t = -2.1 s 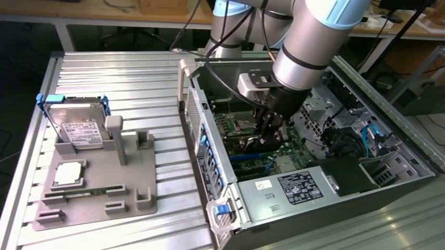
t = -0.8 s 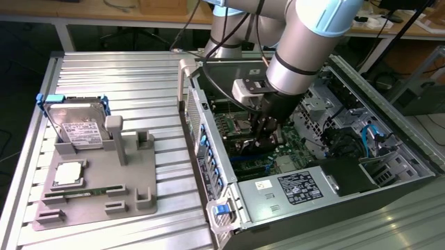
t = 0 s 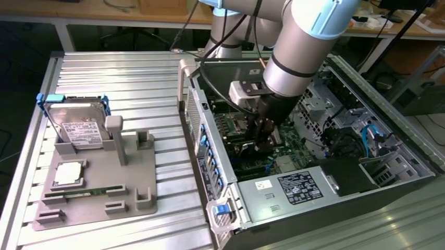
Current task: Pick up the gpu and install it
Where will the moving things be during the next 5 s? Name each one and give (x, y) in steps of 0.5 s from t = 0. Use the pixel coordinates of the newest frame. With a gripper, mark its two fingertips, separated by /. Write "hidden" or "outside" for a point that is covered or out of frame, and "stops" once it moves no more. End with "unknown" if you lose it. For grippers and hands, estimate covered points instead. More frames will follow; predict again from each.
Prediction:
gripper: (248, 139)/(253, 151) (250, 131)/(257, 146) (251, 135)/(255, 143) (253, 139)/(253, 139) (253, 139)/(253, 139) (253, 139)/(253, 139) (253, 139)/(253, 139) (248, 141)/(248, 141) (244, 143)/(245, 143) (246, 139)/(246, 140) (242, 142)/(243, 142)

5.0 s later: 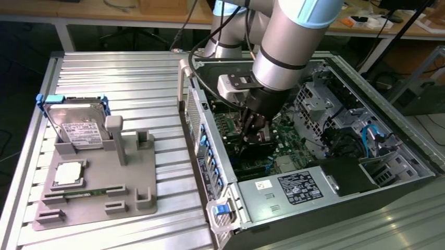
gripper: (242, 142)/(243, 142) (242, 143)/(242, 144) (244, 141)/(244, 141) (251, 140)/(251, 141) (251, 141)/(252, 141) (251, 142)/(251, 143) (250, 144)/(250, 144) (253, 138)/(253, 138) (244, 138)/(244, 138) (231, 139)/(232, 139) (223, 139)/(223, 140)

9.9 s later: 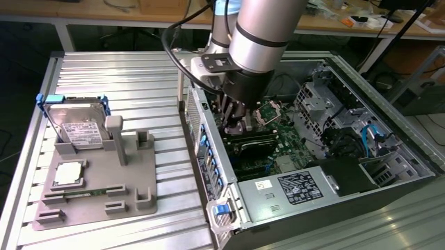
gripper: (223, 135)/(223, 135) (219, 134)/(219, 135) (217, 135)/(217, 135) (217, 136)/(217, 136) (221, 135)/(221, 136) (233, 134)/(233, 134) (243, 135)/(243, 135) (252, 138)/(252, 138) (260, 141)/(260, 141) stops

